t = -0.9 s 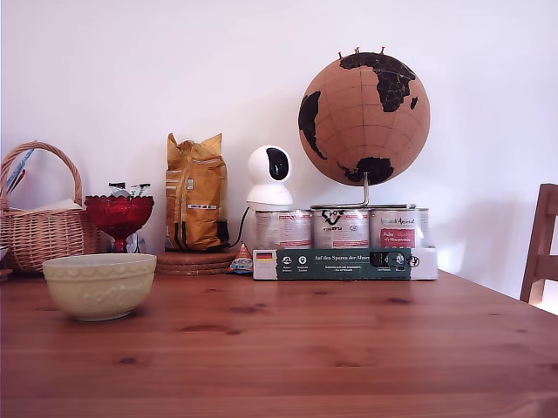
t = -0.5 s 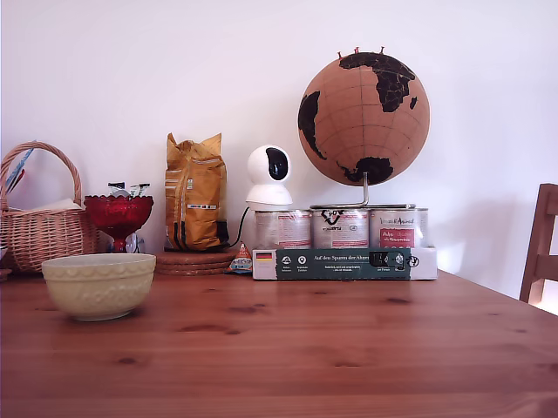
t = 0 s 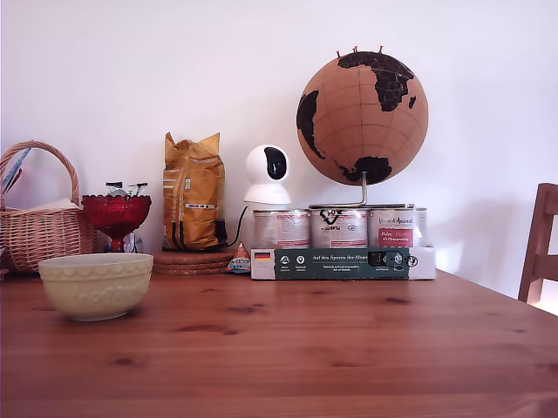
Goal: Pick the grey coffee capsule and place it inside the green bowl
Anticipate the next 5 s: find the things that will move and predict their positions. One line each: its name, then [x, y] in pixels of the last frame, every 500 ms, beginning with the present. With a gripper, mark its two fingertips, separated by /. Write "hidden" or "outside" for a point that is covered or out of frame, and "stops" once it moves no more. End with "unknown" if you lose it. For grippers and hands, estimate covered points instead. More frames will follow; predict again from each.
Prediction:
gripper: outside outside outside outside outside [62, 186]/[80, 182] [115, 214]/[131, 212] [90, 268]/[108, 266] [102, 226]/[116, 224] [58, 99]/[59, 99] outside

